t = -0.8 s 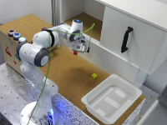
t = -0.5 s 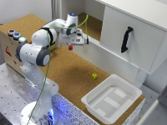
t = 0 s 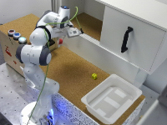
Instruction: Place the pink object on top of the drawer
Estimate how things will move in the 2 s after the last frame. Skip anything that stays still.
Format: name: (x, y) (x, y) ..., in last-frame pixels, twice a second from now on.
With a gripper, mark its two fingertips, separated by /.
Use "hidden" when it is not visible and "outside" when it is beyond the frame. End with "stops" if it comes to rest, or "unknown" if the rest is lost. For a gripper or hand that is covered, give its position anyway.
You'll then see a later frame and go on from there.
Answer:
pink cube: (61, 41) (52, 38) (44, 35) hidden hidden
gripper: (63, 39)/(60, 40) (53, 35)/(50, 36) (45, 32)/(42, 33) (39, 31)/(36, 33) (36, 30)/(33, 31)

